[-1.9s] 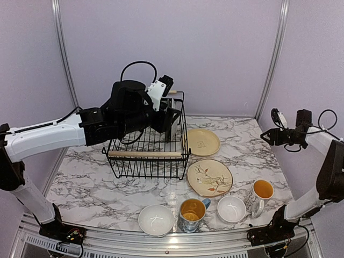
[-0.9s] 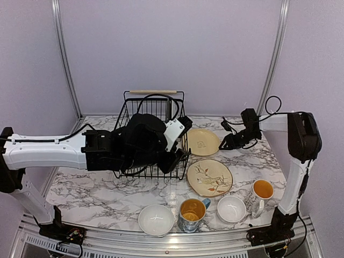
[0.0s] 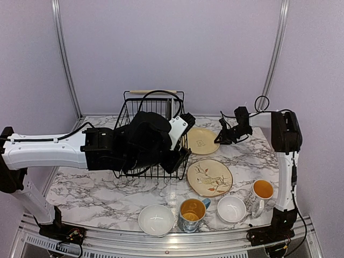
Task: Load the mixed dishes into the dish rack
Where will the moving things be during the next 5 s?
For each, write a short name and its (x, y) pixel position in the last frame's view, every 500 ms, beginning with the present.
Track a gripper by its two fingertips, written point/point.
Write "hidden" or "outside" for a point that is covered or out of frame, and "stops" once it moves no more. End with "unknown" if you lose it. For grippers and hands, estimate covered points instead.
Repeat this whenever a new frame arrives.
plain yellow plate: (200, 141) (223, 129) (225, 135) (227, 141) (229, 148) (228, 148) (217, 117) (182, 84) (149, 86) (152, 100) (154, 105)
robot's left gripper: (179, 144)/(190, 153) (200, 146)/(211, 157) (215, 149)/(224, 168) (226, 168)/(226, 186) (222, 168)/(221, 182) (225, 177)/(224, 178) (236, 167)/(236, 169) (184, 83)/(185, 84) (141, 79)/(141, 79) (149, 91)/(149, 91) (151, 96)/(152, 96)
robot's right gripper: (215, 142)/(216, 143) (236, 132)/(236, 132) (245, 132)/(246, 132) (248, 143)/(248, 143) (246, 144)/(246, 144) (244, 143)/(247, 143) (258, 119)/(263, 119) (262, 119)/(269, 118) (254, 138)/(260, 136) stops

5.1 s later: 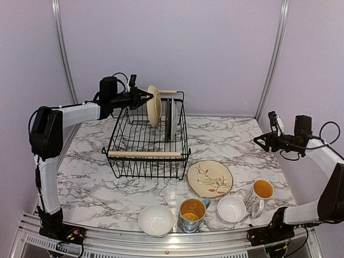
plain yellow plate: (154, 106) (157, 113) (160, 115) (160, 116) (161, 115) stops
robot's left gripper: (152, 97)/(152, 97) (155, 104)/(156, 104) (159, 106)/(159, 106) (159, 106)/(159, 106) (160, 105)/(162, 103) (157, 107)/(160, 103) (159, 110)/(166, 106) (158, 104)/(167, 100) (155, 90)/(166, 88) (158, 91)/(172, 93) (161, 134)/(175, 143)
robot's right gripper: (254, 139)/(261, 137) (254, 141)/(260, 139) (253, 142)/(260, 139) (253, 142)/(260, 140) (253, 143)/(259, 141) (252, 144)/(259, 142) (252, 145)/(259, 143) (252, 145)/(259, 143) (252, 145)/(259, 143) (246, 146)/(251, 142) (232, 165)/(236, 162)

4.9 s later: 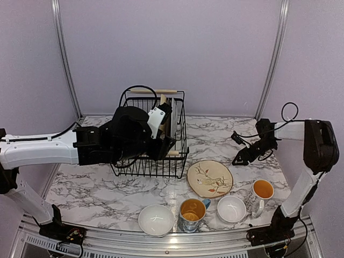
beige plate with bird pattern: (210, 178) (210, 178) (210, 178) (209, 180) (208, 182) (219, 171) (225, 161) (228, 156) (228, 155) (228, 153) (228, 151)
robot's left gripper: (161, 133)/(175, 141) (142, 130)/(162, 139) (138, 122)/(159, 129) (131, 120)/(159, 125) (152, 114)/(175, 124) (199, 133)/(213, 155) (215, 155)/(218, 175) (221, 169)/(221, 186) (220, 172)/(219, 181) (225, 177)/(225, 178) (226, 169)/(226, 170)
robot's right gripper: (233, 164)/(237, 160) (224, 168)/(229, 164) (223, 168)/(226, 166) (218, 171)/(220, 170) (219, 170)/(220, 169) (230, 156)/(230, 156) (241, 142)/(241, 142) (241, 144)/(241, 144) (241, 143)/(241, 143) (241, 143)/(241, 144) (247, 130)/(246, 131)

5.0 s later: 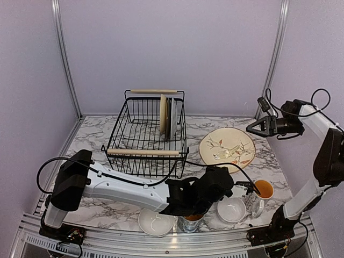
beige plate with bird pattern: (227, 150) (193, 125) (159, 100) (146, 102) (151, 109) (152, 113) (154, 113) (154, 113) (155, 114) (157, 117) (157, 117)
robot's left gripper: (226, 169)/(225, 170) (217, 134)/(217, 135) (155, 79)/(156, 79) (138, 96)/(139, 96) (148, 103)/(149, 103) (149, 107)/(150, 107) (152, 107)/(152, 107) (152, 107)/(153, 107) (154, 109)/(155, 109) (156, 102)/(160, 102) (151, 96)/(159, 96)
robot's right gripper: (248, 128)/(247, 129) (253, 137)/(253, 137) (254, 139)/(258, 137) (254, 141)/(258, 139) (253, 143)/(258, 141) (253, 145)/(257, 143) (252, 147)/(256, 146) (251, 149)/(256, 148) stops

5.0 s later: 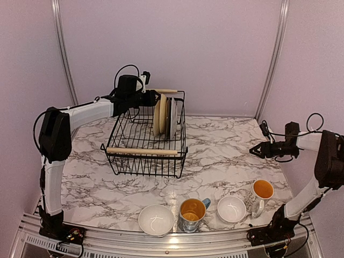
robot's left gripper: (152, 97)/(160, 97) (148, 95)/(156, 96) (157, 79)/(167, 82) (185, 132)/(193, 142) (170, 201)/(173, 212) (166, 232)/(169, 242) (163, 237)/(165, 244) (166, 227)/(169, 237) (160, 224)/(163, 233) (160, 227)/(163, 235) (160, 229)/(162, 235)
robot's right gripper: (250, 151)/(255, 150) (250, 151)/(255, 150) (251, 148)/(255, 147) (252, 144)/(257, 141) (252, 146)/(256, 142) (252, 146)/(256, 143) (252, 146)/(256, 143) (236, 149)/(239, 143) (212, 171)/(211, 159) (211, 186)/(210, 174) (211, 183)/(211, 171)

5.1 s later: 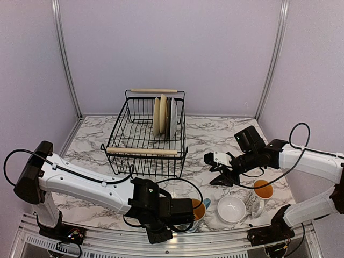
beige plate with bird pattern: (157, 117) (157, 117) (157, 117) (155, 119) (145, 128) (142, 129) stops
larger white bowl: hidden hidden hidden (160, 123) (161, 119) (157, 118) (138, 128) (123, 144) (135, 193) hidden hidden
robot's left gripper: (160, 230)/(162, 235) (161, 232)/(161, 233) (172, 207)/(173, 208) (166, 126)/(166, 127) (161, 115)/(161, 115) (154, 112)/(154, 112) (127, 85)/(127, 85) (125, 149)/(125, 149) (144, 213)/(144, 214) (155, 218)/(155, 219) (156, 213)/(160, 222)
robot's right gripper: (211, 183)/(211, 171) (211, 183)/(211, 171) (210, 183)/(211, 171) (211, 183)/(212, 171) (209, 142)/(211, 130) (205, 145)/(207, 133) (182, 142)/(182, 129) (174, 155)/(175, 142) (186, 152)/(187, 138) (194, 150)/(196, 137) (196, 151)/(198, 138)

